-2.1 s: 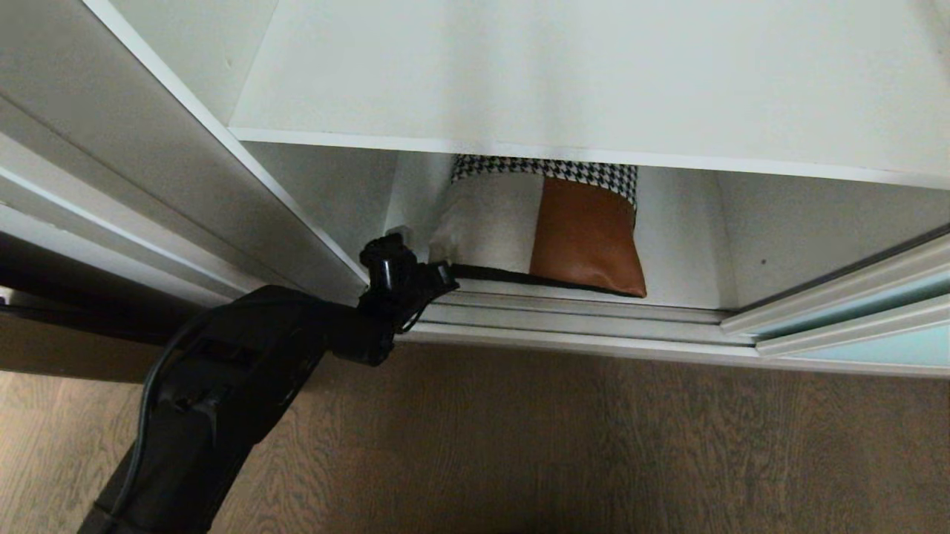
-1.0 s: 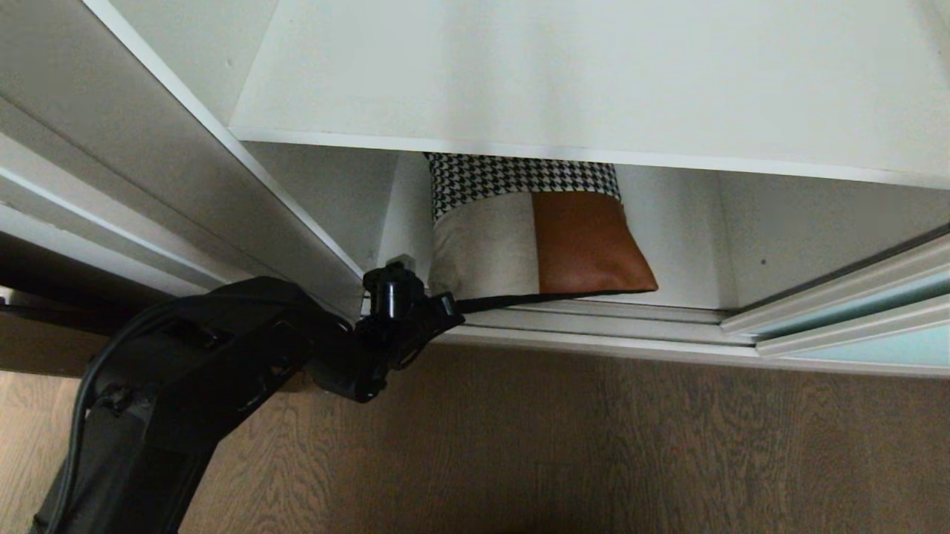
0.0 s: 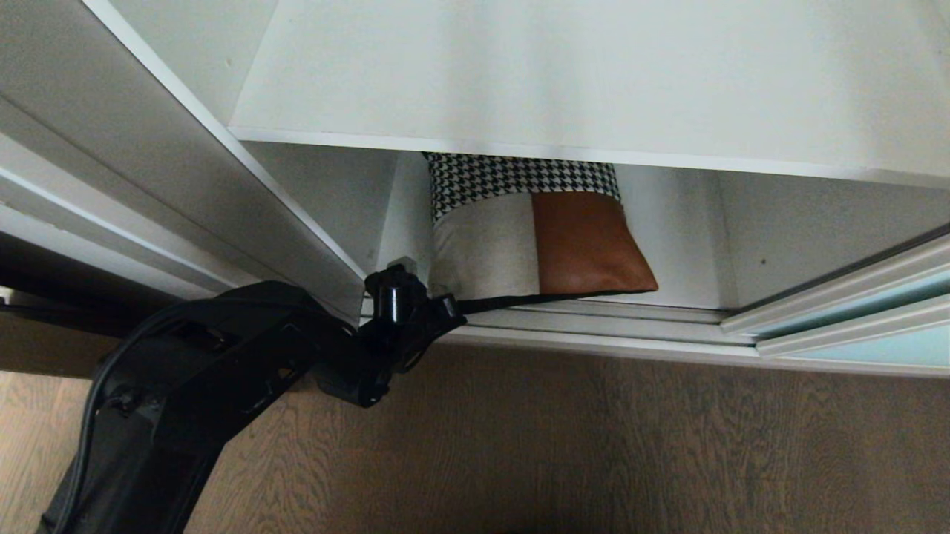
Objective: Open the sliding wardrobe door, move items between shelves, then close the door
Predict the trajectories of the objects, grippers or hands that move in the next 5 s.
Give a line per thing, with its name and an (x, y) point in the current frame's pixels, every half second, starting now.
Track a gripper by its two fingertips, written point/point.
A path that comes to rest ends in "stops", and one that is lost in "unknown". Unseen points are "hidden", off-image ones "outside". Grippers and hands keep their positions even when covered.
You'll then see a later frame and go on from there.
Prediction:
robot's right gripper: outside (797, 481)/(798, 481) (715, 437)/(721, 438) (670, 403)/(694, 409) (658, 362)/(683, 378) (648, 326)/(672, 343) (633, 311)/(655, 331) (627, 297)/(647, 318) (627, 310)/(648, 330) (620, 299)/(641, 318) (631, 294)/(646, 308)

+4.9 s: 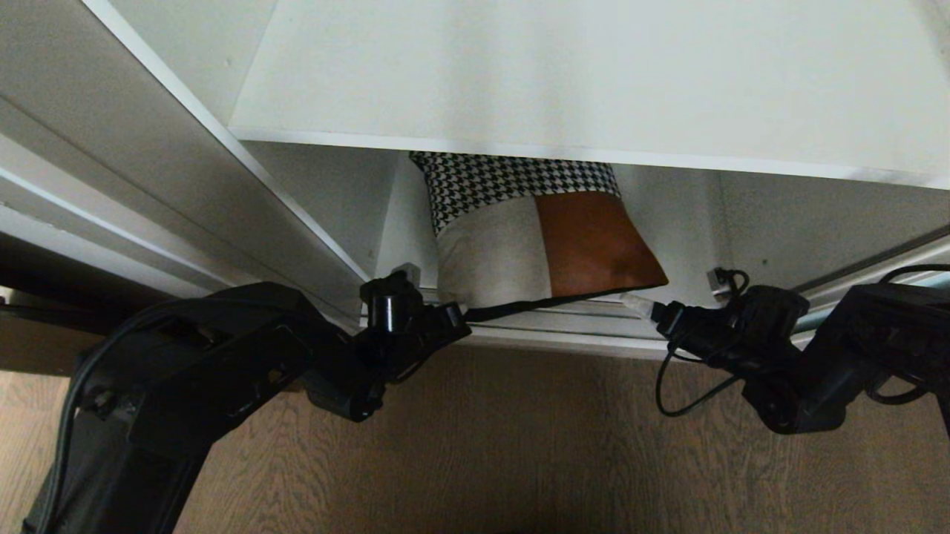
robot's right gripper: (628, 294)/(644, 310) (646, 290)/(647, 290) (645, 297)/(645, 298) (649, 280)/(661, 292) (644, 266)/(663, 282) (647, 256)/(667, 273) (658, 258)/(669, 269) (662, 271)/(663, 271) (658, 279)/(658, 280) (652, 272)/(661, 282) (649, 283)/(664, 298)

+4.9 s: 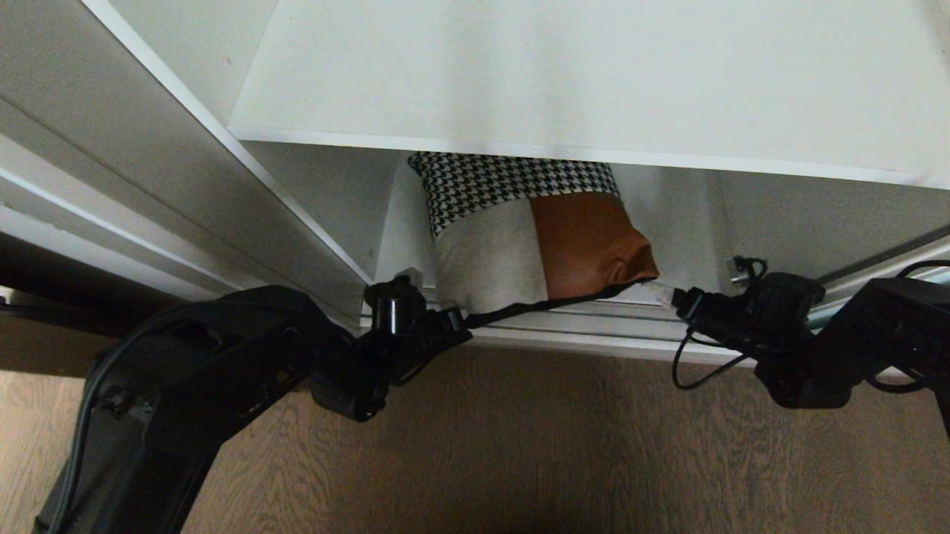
patchwork cushion: (528, 230) (530, 232) (531, 233) (531, 233) (532, 233) (532, 234) (533, 234) (534, 237) (534, 241) (540, 249) (545, 267)
robot's left gripper: (460, 311)/(463, 311) (461, 311)/(463, 311) (460, 313)/(463, 313) (459, 316)/(462, 315) (460, 316)/(462, 315) (459, 318)/(462, 318) (460, 318)/(462, 317) (460, 317)/(462, 316) (458, 326)/(460, 326) (456, 307)/(459, 307) (438, 289)/(442, 289)
robot's right gripper: (649, 281)/(664, 295) (652, 289)/(670, 307) (644, 269)/(662, 285) (644, 255)/(663, 271) (643, 249)/(662, 265) (645, 249)/(657, 259) (650, 256)/(651, 256) (649, 266)/(650, 267) (647, 277)/(648, 277) (650, 284)/(651, 285) (665, 288)/(666, 289)

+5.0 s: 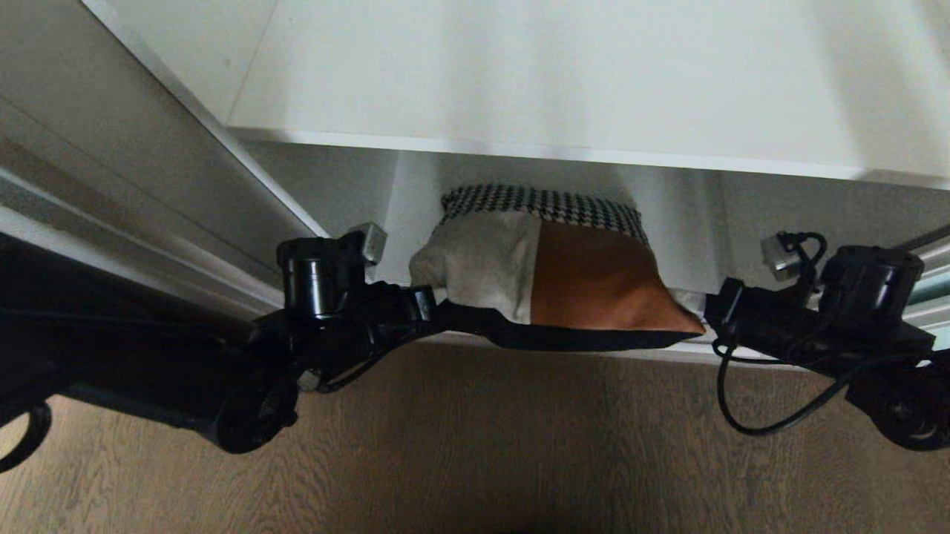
patchwork cushion: (545, 267) (553, 303) (576, 338) (606, 366) (629, 393) (636, 397) (641, 409) (642, 410) (641, 414) stops
robot's left gripper: (438, 289)/(442, 289) (420, 288)/(423, 287) (391, 280)/(395, 279) (370, 310)/(374, 311) (376, 326)/(379, 327) (374, 333)/(378, 335) (376, 328)/(379, 329) (383, 340)/(387, 341) (377, 336)/(381, 338) (369, 330)/(373, 331) (369, 329)/(373, 330)
robot's right gripper: (665, 288)/(666, 289) (686, 302)/(686, 302) (743, 319)/(743, 320) (826, 339)/(825, 340) (858, 362)/(857, 363) (876, 358)/(875, 359) (883, 375)/(882, 376) (889, 379)/(887, 380) stops

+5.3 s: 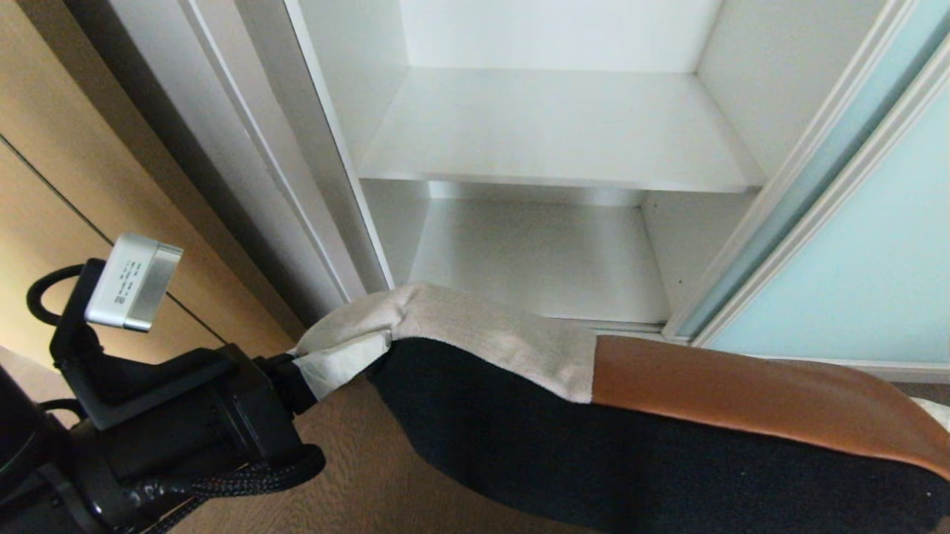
patchwork cushion: (641, 423) (644, 428) (647, 429) (648, 430) (648, 431) (646, 433) (645, 433) (644, 433) (637, 410) (628, 370) (653, 264)
robot's left gripper: (371, 329)/(374, 330) (373, 327)/(376, 329) (378, 329)/(381, 330) (383, 331)/(387, 333) (381, 335)/(385, 336) (381, 337)/(385, 338) (381, 337)/(385, 339) (383, 338)/(386, 340) (386, 340)/(389, 341) (389, 267)/(393, 268) (410, 166)/(414, 165)
robot's right gripper: (885, 378)/(884, 379) (884, 380)/(883, 381) (888, 369)/(887, 370) (881, 368)/(880, 369) (880, 366)/(879, 367) (881, 354)/(880, 355) (871, 361)/(870, 361) (869, 356)/(868, 356) (864, 353)/(863, 354) (857, 275)/(856, 277) (871, 121)/(870, 124)

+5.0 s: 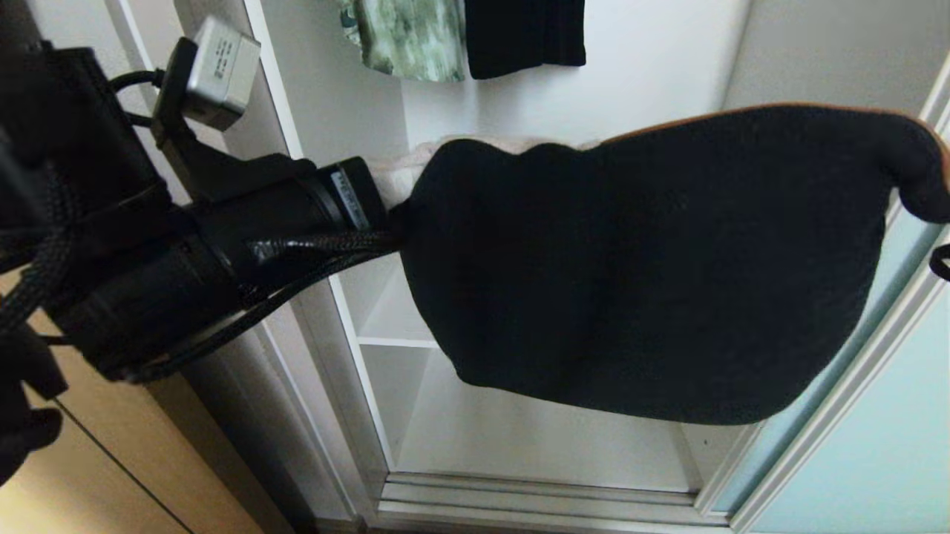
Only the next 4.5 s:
patchwork cushion: (653, 264) (605, 206) (571, 217) (559, 224) (565, 255) (548, 250) (542, 249) stops
robot's left gripper: (410, 166)/(414, 165) (429, 93)/(433, 91) (432, 129)/(435, 129) (433, 153)/(435, 152) (442, 241)/(445, 240) (428, 255)/(431, 255) (428, 268)/(431, 267) (423, 268)/(435, 266) (416, 260)/(449, 254) (410, 251)/(456, 245)
robot's right gripper: (871, 121)/(870, 124) (784, 83)/(784, 84) (700, 143)/(700, 144) (677, 183)/(678, 183) (669, 241)/(669, 242) (657, 254)/(658, 254) (650, 257)/(651, 257) (646, 250)/(648, 253) (643, 244)/(655, 261) (659, 257)/(675, 281)

